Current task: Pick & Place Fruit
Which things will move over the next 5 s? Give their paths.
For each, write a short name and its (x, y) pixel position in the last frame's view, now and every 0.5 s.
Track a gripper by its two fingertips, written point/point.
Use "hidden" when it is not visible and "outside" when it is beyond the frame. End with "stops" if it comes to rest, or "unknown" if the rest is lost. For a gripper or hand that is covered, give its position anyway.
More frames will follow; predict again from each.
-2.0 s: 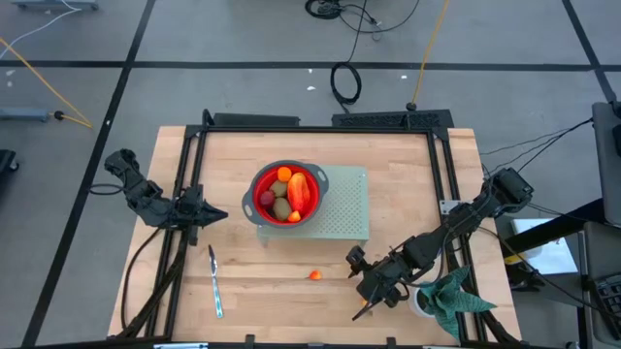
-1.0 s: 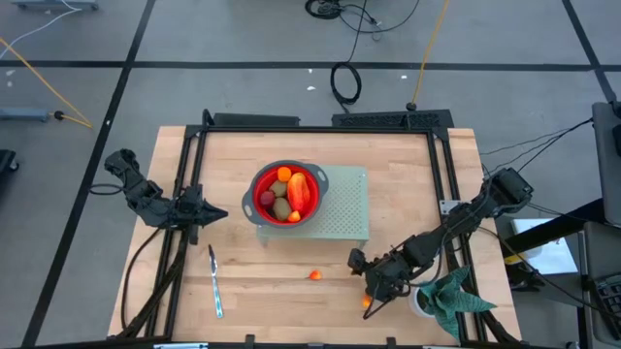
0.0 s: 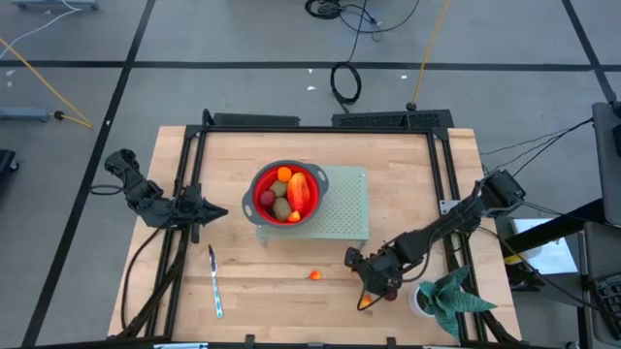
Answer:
robot's right gripper: (366, 277)/(353, 271) (367, 278)/(354, 271) (365, 276)/(352, 267) (368, 277)/(356, 267) (368, 277)/(357, 266) (368, 285)/(356, 274) (369, 294)/(361, 279) (375, 301)/(372, 284) (375, 298)/(376, 282) (370, 283)/(373, 271) (364, 278)/(368, 267)

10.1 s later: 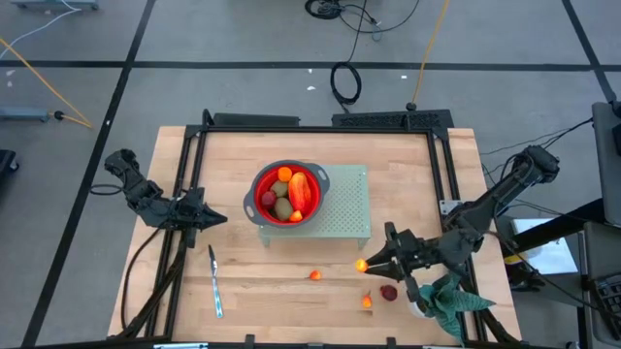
small orange-yellow fruit: (361, 266) (354, 250) (347, 227) (339, 191) (324, 169) (305, 174) (296, 183) (294, 184) (294, 184) (294, 189) (294, 195)
robot's left gripper: (227, 220)/(227, 221) (227, 220)/(227, 221) (227, 220)/(227, 220) (227, 220)/(227, 220) (227, 215)/(227, 216) (227, 214)/(227, 215) (218, 198)/(218, 199) (210, 186)/(210, 187) (220, 175)/(226, 193) (236, 171)/(247, 191) (275, 184)/(276, 203)
robot's right gripper: (364, 269)/(363, 265) (361, 261)/(360, 256) (348, 228)/(348, 223) (339, 193)/(340, 187) (328, 169)/(328, 165) (306, 179)/(306, 175) (296, 189)/(297, 185) (297, 189)/(297, 185) (297, 189)/(297, 185) (297, 193)/(297, 189) (297, 196)/(297, 192)

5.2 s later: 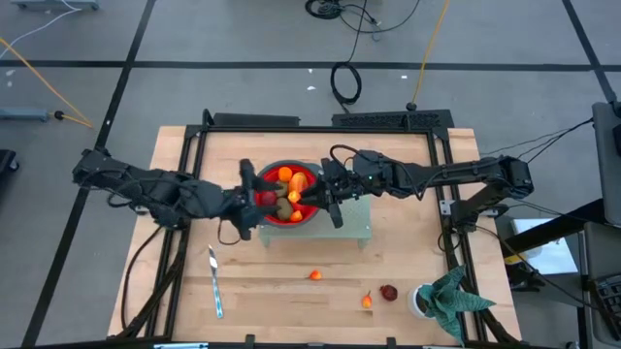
small orange-yellow fruit: (294, 197) (295, 197) (295, 197) (295, 198) (295, 198) (290, 193) (281, 185) (272, 177) (270, 181) (271, 184) (275, 187)
robot's left gripper: (283, 187)/(282, 206) (297, 189)/(293, 205) (302, 187)/(297, 203) (304, 190)/(298, 204) (302, 194)/(299, 201) (301, 190)/(298, 197) (290, 182)/(288, 189) (276, 171)/(276, 179) (273, 171)/(274, 181) (275, 181)/(277, 190) (279, 185)/(281, 193)
robot's right gripper: (298, 200)/(297, 196) (298, 201)/(298, 197) (298, 201)/(298, 197) (299, 201)/(299, 197) (299, 201)/(299, 197) (299, 201)/(299, 195) (300, 204)/(300, 193) (301, 204)/(301, 193) (310, 200)/(310, 190) (331, 194)/(331, 194) (346, 194)/(346, 194)

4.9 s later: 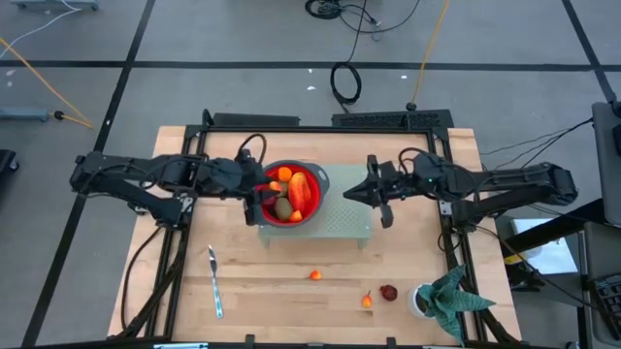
robot's left gripper: (278, 183)/(280, 191) (278, 190)/(281, 198) (278, 178)/(281, 186) (277, 180)/(280, 187) (276, 178)/(281, 188) (269, 169)/(276, 183) (256, 159)/(261, 172) (247, 169)/(250, 177) (241, 189)/(241, 190) (239, 195)/(239, 195) (234, 194)/(234, 195)
robot's right gripper: (343, 194)/(343, 194) (350, 195)/(350, 195) (350, 195)/(350, 195) (350, 195)/(350, 195) (350, 195)/(350, 195) (350, 196)/(350, 196) (350, 196)/(350, 195) (355, 222)/(355, 222) (364, 250)/(364, 250) (372, 268)/(372, 268) (380, 264)/(380, 264)

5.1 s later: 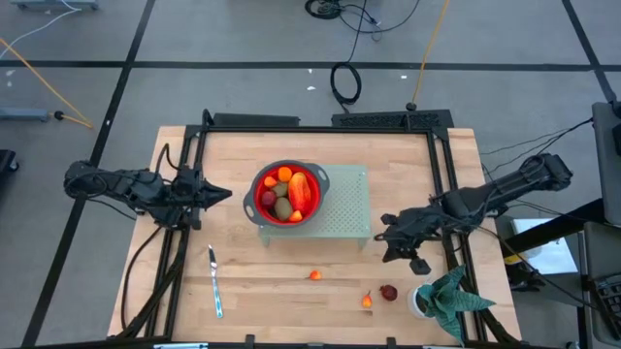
robot's right gripper: (383, 262)/(383, 262) (388, 261)/(388, 261) (387, 275)/(387, 275) (386, 290)/(386, 290) (390, 297)/(390, 297) (389, 299)/(390, 295) (390, 299)/(395, 287) (388, 301)/(392, 289) (387, 303)/(392, 289) (393, 294)/(403, 278) (389, 296)/(399, 281)

